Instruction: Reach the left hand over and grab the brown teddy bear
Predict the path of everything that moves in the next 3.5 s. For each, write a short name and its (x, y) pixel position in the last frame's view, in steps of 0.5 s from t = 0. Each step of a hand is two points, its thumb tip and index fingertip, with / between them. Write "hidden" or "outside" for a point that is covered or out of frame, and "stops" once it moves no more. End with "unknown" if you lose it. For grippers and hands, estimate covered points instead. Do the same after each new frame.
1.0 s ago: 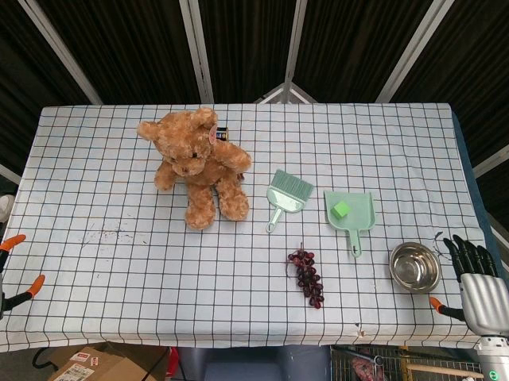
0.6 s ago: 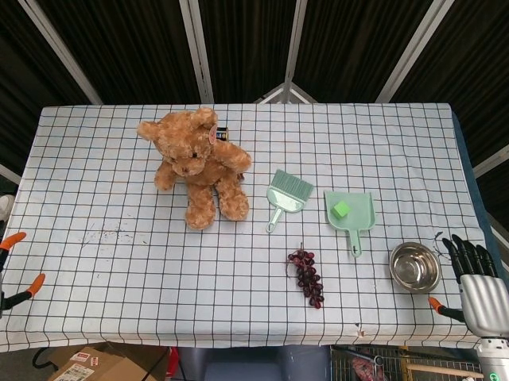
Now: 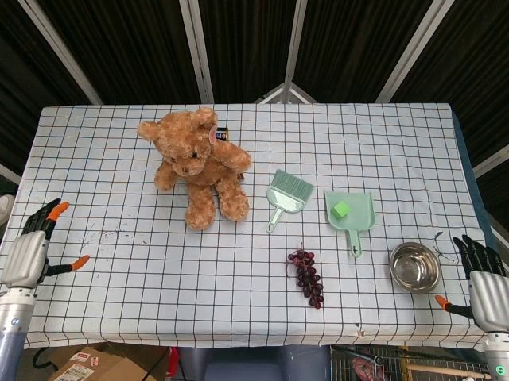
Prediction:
left robot hand: (87, 257)/(68, 204) (134, 217)/(116, 167) (166, 198)/(153, 162) (172, 194)/(159, 165) (173, 186)/(164, 167) (171, 182)/(163, 166) (173, 182)/(164, 165) (176, 182)/(167, 165)
right robot hand: (437, 297)/(454, 238) (441, 292)/(460, 235) (443, 291)/(464, 234) (443, 292)/(463, 235) stops

